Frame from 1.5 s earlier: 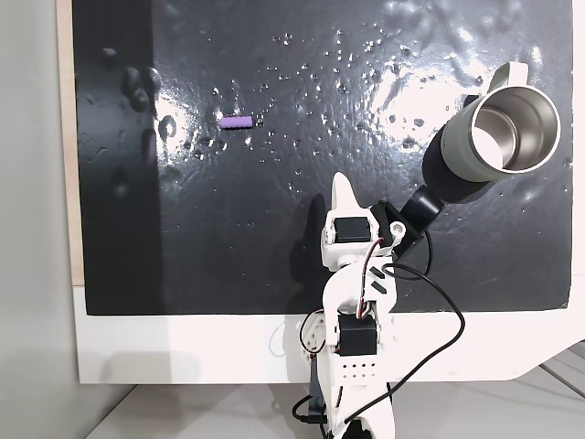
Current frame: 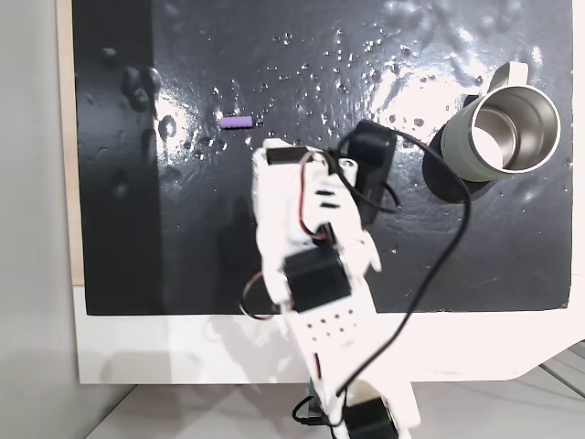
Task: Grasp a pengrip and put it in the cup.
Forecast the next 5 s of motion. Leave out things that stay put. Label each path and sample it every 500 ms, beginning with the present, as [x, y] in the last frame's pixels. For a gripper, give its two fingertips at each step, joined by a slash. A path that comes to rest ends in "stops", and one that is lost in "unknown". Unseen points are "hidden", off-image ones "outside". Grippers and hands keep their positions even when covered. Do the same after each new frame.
purple pen grip: [236, 122] hidden hidden hidden hidden hidden hidden hidden [365, 109] [475, 147] [522, 143]
gripper: [269, 152]/[269, 152] [243, 126]/[243, 122] [247, 121]/[251, 77] [250, 124]/[254, 88] [243, 126]/[246, 94] [240, 131]/[241, 105] [230, 124]/[230, 122] [234, 80]/[233, 78] [336, 107]/[336, 106] [495, 157]/[497, 156] [527, 149]/[528, 147]

